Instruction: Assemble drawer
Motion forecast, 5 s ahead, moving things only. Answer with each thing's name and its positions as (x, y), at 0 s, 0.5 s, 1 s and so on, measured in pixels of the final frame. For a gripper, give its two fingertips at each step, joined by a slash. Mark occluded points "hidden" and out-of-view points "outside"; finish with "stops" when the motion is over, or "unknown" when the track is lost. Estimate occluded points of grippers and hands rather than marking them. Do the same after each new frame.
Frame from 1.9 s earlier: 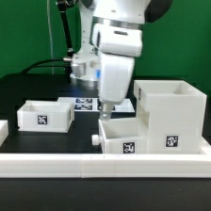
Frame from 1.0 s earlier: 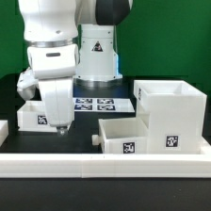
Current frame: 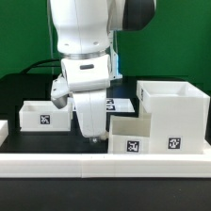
white drawer with knob: (129, 136) (129, 136) (129, 138) (129, 138) (134, 138) (138, 139) (138, 139) (138, 139) (138, 140) (148, 140) (157, 140)
gripper: (94, 142)/(91, 124) (93, 142)/(92, 124) (95, 139)/(93, 122) (102, 140)/(100, 123) (109, 145)/(103, 126) (110, 146)/(105, 127) (107, 150)/(104, 131) (111, 150)/(110, 131) (108, 151)/(104, 132) (117, 147)/(113, 128) (133, 148)/(127, 129)

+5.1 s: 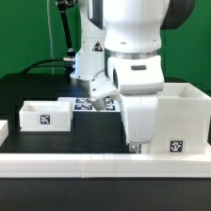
gripper: (133, 148)/(127, 129) (134, 147)/(127, 128) (102, 135)/(97, 118) (76, 102)/(77, 91) (70, 103)/(75, 91) (54, 101)/(74, 93) (55, 101)/(81, 94) (56, 101)/(87, 98) (54, 109)/(83, 106) (54, 111)/(83, 108) (57, 119)/(85, 115)

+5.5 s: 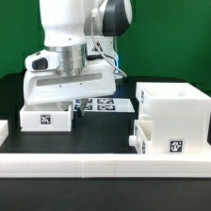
white drawer with knob: (46, 116) (55, 117) (78, 103) (84, 102) (92, 109) (100, 112) (105, 114) (104, 115) (108, 117) (115, 119) (115, 120)
gripper: (66, 118)/(77, 117) (73, 117)/(75, 117) (98, 103)/(100, 103) (101, 101)/(103, 100) (99, 106)/(100, 105) (97, 108)/(97, 107) (89, 112)/(89, 111) (89, 112)/(89, 112) (93, 114)/(93, 113) (99, 118)/(99, 117) (101, 117)/(101, 117)

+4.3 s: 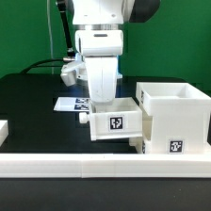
white drawer with knob: (114, 119) (115, 119) (114, 120) (117, 121) (120, 121) (122, 122) (123, 122) (125, 122) (128, 122) stops
gripper: (99, 116)/(99, 115) (100, 118)/(100, 117) (99, 118)/(99, 117) (103, 117)/(103, 116) (105, 118)/(105, 118) (108, 118)/(108, 118) (111, 119)/(111, 118) (111, 119)/(111, 118) (114, 119)/(114, 118) stops

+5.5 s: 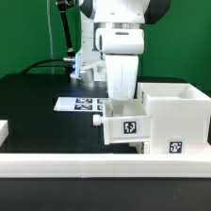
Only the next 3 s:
white drawer with knob: (127, 122) (127, 122) (127, 122) (129, 121) (145, 120) (163, 120) (166, 121)
gripper: (116, 120)/(114, 114) (112, 99)/(110, 92) (81, 93)/(80, 86) (79, 124)/(78, 112) (103, 131)/(101, 117) (126, 128)/(124, 115) (106, 129)/(103, 115)

